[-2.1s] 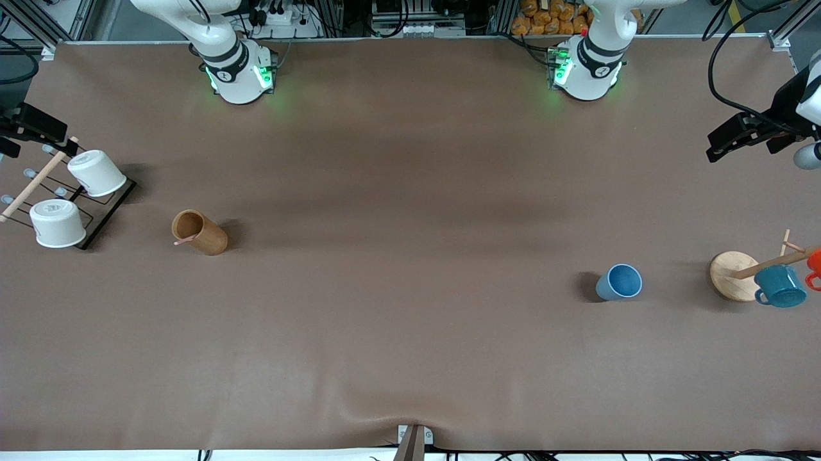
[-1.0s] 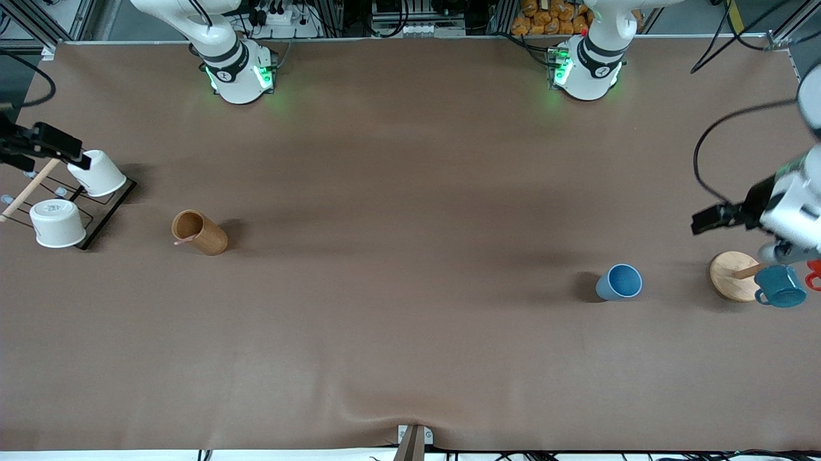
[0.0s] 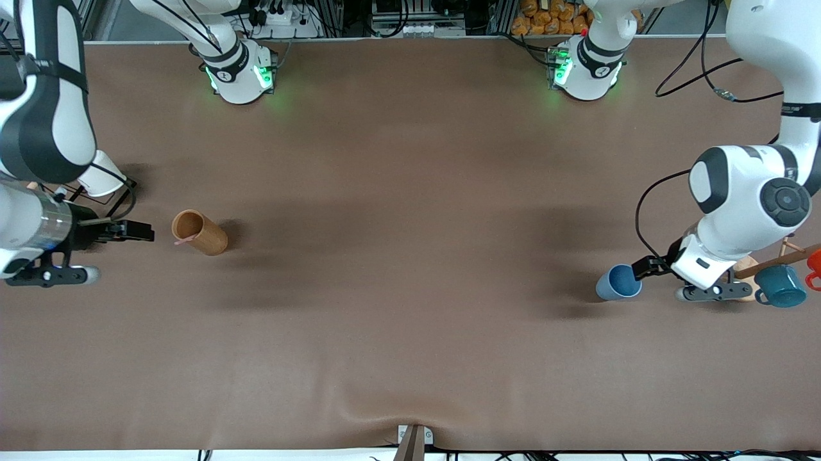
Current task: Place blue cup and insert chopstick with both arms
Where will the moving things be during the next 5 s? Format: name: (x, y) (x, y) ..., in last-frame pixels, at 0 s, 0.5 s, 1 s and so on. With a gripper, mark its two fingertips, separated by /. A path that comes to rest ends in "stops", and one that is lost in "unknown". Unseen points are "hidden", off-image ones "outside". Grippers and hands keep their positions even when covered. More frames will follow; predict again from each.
blue cup: (620, 283) (620, 283) (615, 281) (588, 272) (562, 262) (533, 252) (488, 242) (443, 233) (416, 227) stops
robot's left gripper: (638, 277)/(676, 274) (630, 278)/(663, 275) (631, 278)/(652, 276) (634, 277)/(635, 277) (618, 270)/(620, 270) (544, 247)/(546, 247) (473, 225)/(475, 224) (449, 218)/(450, 217) (425, 216)/(427, 215) (414, 219)/(427, 214) (457, 234)/(497, 218)
robot's right gripper: (107, 238)/(151, 236) (133, 243)/(175, 241) (149, 247)/(188, 246) (155, 244)/(194, 244) (167, 241)/(195, 240) (175, 242)/(189, 242) (180, 242)/(184, 242) (179, 240)/(183, 240) (163, 236)/(168, 236) (151, 242)/(156, 242) (173, 239)/(178, 238)

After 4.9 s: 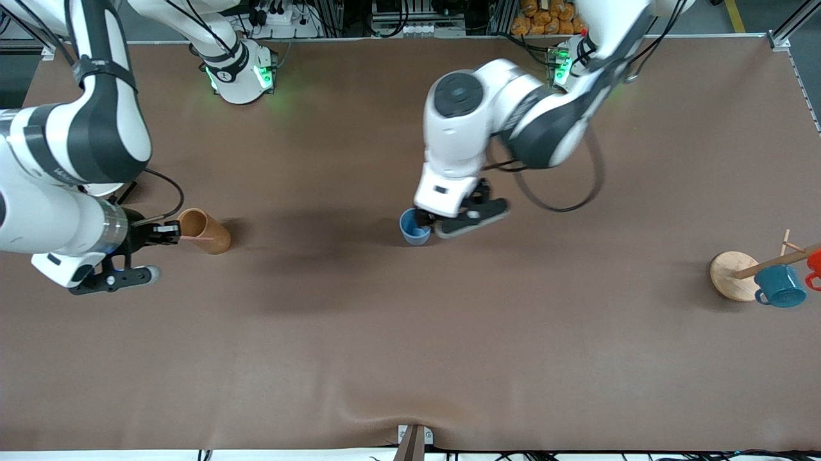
pink chopstick: (196, 237) (217, 245) (274, 243) (336, 231) (385, 215) (404, 213) (412, 215) (415, 219) (415, 224) (414, 229) (410, 234)
robot's left gripper: (432, 228)/(468, 214) (548, 244)/(594, 228) (630, 224)/(681, 211) (686, 206)/(738, 198) (707, 177)/(761, 171) (705, 167)/(759, 162) (701, 167)/(756, 162) stops
robot's right gripper: (168, 240)/(173, 239) (184, 241)/(189, 240) (263, 244)/(267, 242) (330, 224)/(335, 223) (387, 206)/(391, 204) (397, 201)/(401, 199) (405, 201)/(409, 199) (414, 211)/(418, 210) (410, 215)/(414, 214) (408, 218)/(413, 217) (396, 223)/(421, 217)

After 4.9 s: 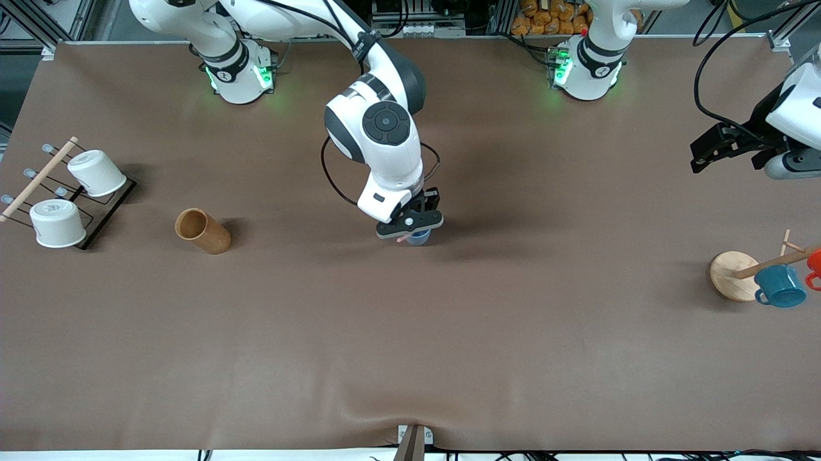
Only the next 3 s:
robot's right gripper: (397, 223)/(420, 218) (390, 223)/(428, 215) (325, 238)/(369, 228) (176, 256)/(224, 250) (65, 213)/(116, 208) (21, 163)/(74, 161) (33, 156)/(86, 157)

